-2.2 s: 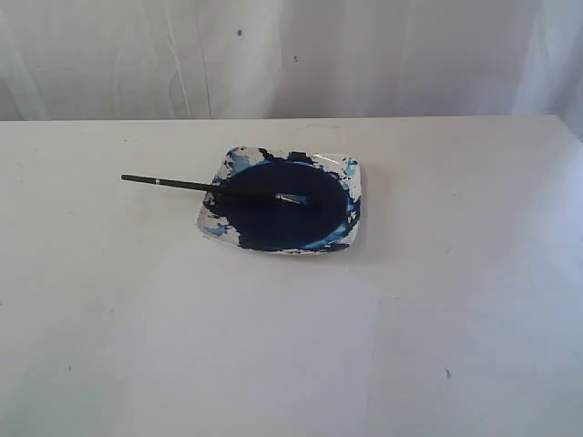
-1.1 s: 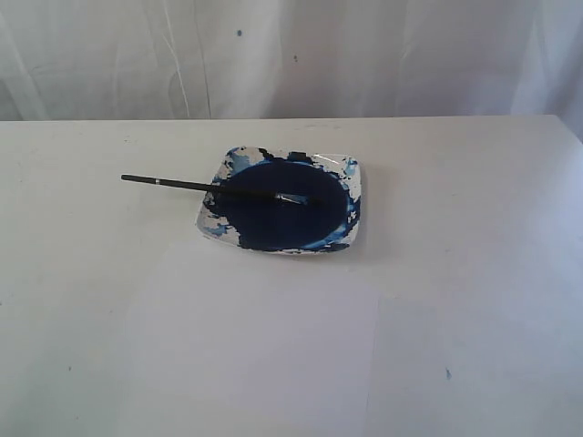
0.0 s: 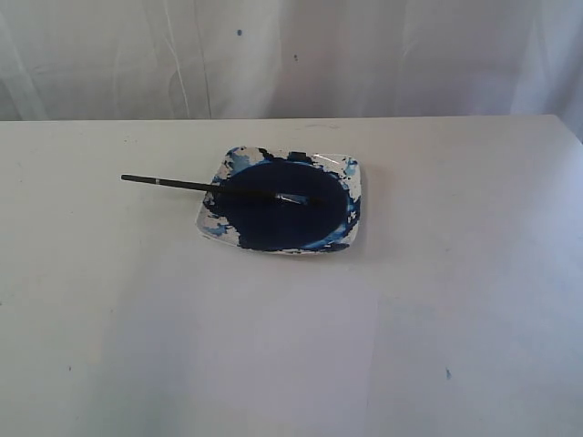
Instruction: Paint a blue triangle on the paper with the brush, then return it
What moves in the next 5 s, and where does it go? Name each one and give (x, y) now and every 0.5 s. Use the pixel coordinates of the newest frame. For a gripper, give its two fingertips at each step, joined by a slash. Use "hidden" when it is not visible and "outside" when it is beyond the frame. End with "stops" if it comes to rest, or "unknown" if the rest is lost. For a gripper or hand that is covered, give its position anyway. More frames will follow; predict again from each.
robot's left gripper: outside (87, 144)/(89, 143) (130, 240)/(132, 239) (157, 312)/(158, 311) (145, 316)/(147, 315) (131, 326)/(133, 325) (134, 325)/(136, 325) stops
robot's right gripper: outside outside outside outside outside outside outside outside outside outside (507, 30)/(507, 30)

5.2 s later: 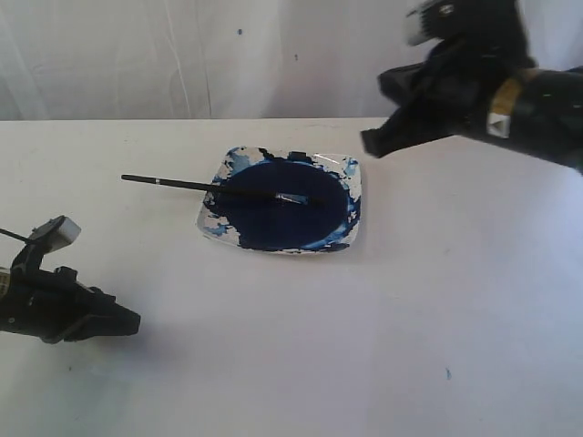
black paintbrush: (221, 189) (221, 189) (221, 189) hidden hidden hidden hidden hidden (228, 182) (235, 150) (237, 133)
robot's right gripper: (376, 84)/(376, 84) (229, 115)/(238, 108) (173, 172)/(196, 127) (163, 193)/(182, 146) (161, 199)/(176, 156) (163, 195)/(177, 156) (175, 188)/(181, 172) (181, 180)/(184, 173) (169, 147)/(173, 140) (188, 101)/(195, 96) (181, 67)/(189, 62)

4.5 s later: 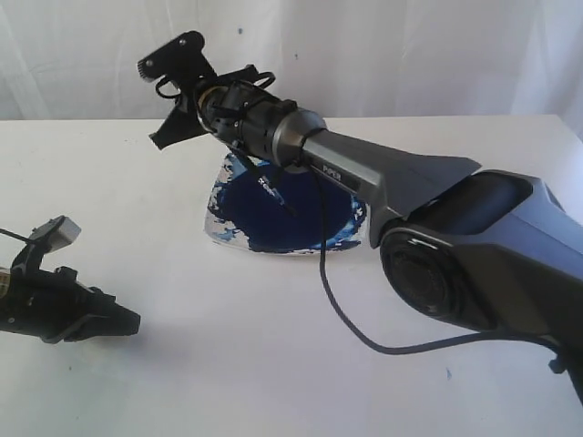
black paintbrush: (235, 150) (237, 133) (239, 116) (241, 98) (240, 96) (302, 106) (358, 107) (363, 123) (367, 120) (363, 119) (362, 115)
robot's right gripper: (188, 101)/(195, 96) (181, 67)/(189, 62) (175, 61)/(183, 56) (202, 30)/(211, 27) (179, 42)/(188, 38) outside (373, 51)/(378, 56) (378, 69)/(383, 74) (377, 70)/(383, 74) (365, 72)/(372, 74) (350, 66)/(357, 67)

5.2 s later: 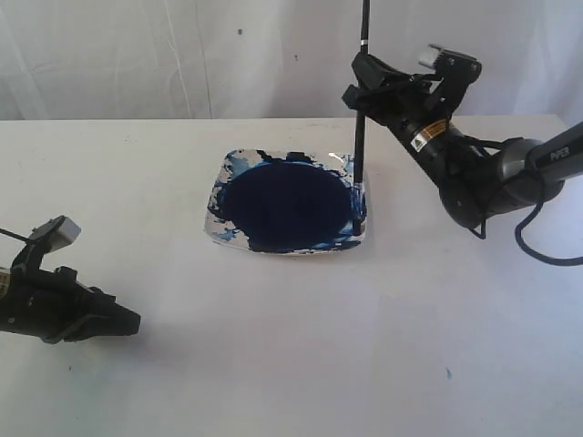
black paintbrush: (361, 113) (362, 122) (356, 129) (359, 135) (358, 133) (356, 120) (356, 104) (335, 102) (281, 112) (218, 142) (184, 170)
white dish of blue paint: (287, 202) (287, 202) (289, 204) (300, 209) stops
robot's right gripper: (358, 59)/(364, 60) (361, 63)/(367, 64) (351, 74)/(357, 75) (347, 82)/(353, 82) (346, 78)/(352, 79) (345, 70)/(351, 70) (352, 50)/(357, 51) (350, 35)/(354, 38) (276, 47)/(280, 50) (201, 68)/(206, 70) (167, 97)/(172, 99)

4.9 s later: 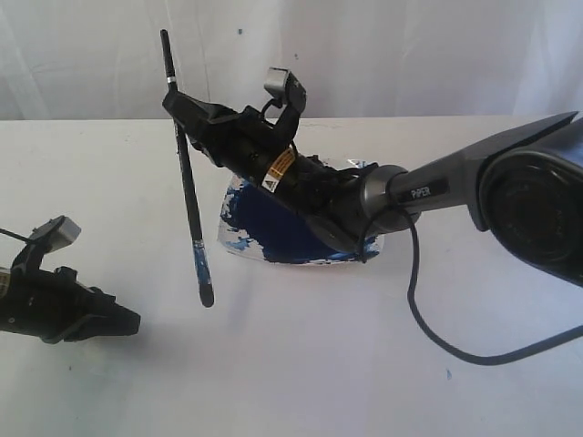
black paintbrush: (186, 168) (175, 174) (183, 168) (184, 173) (185, 177) (174, 232) (191, 219) (223, 200) (249, 189) (260, 182) (242, 191)
robot's left gripper: (136, 325)/(138, 324) (136, 325)/(138, 324) (136, 325)/(138, 324) (136, 325)/(138, 324) (139, 304)/(141, 303) (111, 298)/(112, 298) stops
robot's right gripper: (169, 96)/(175, 99) (156, 101)/(162, 103) (164, 97)/(169, 99) (172, 95)/(177, 98) (164, 103)/(169, 106) (151, 163)/(157, 165) (166, 155)/(172, 156) (207, 137)/(212, 138) (244, 124)/(249, 126) (244, 121)/(248, 123) (220, 122)/(223, 125)

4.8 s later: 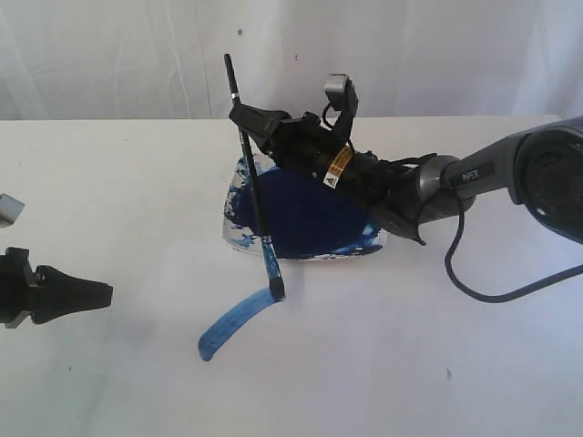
black paintbrush: (252, 178) (227, 211) (208, 239) (207, 237) (207, 213) (200, 212) (193, 211) (174, 220) (151, 231) (129, 241) (130, 254)
robot's left gripper: (111, 298)/(112, 298) (111, 298)/(112, 298) (111, 298)/(112, 298) (111, 298)/(112, 298) (111, 298)/(112, 298) (111, 298)/(112, 298) (111, 298)/(112, 298) (111, 298)/(112, 298) (104, 301)/(106, 301) (80, 300)/(82, 300) (71, 289)/(72, 289)
robot's right gripper: (232, 112)/(236, 114) (181, 146)/(185, 148) (164, 186)/(169, 187) (164, 178)/(168, 178) (186, 143)/(192, 143) (192, 119)/(198, 119) (142, 153)/(147, 151) (94, 179)/(100, 176) (71, 167)/(77, 164) (79, 190)/(85, 187) (74, 206)/(80, 202)

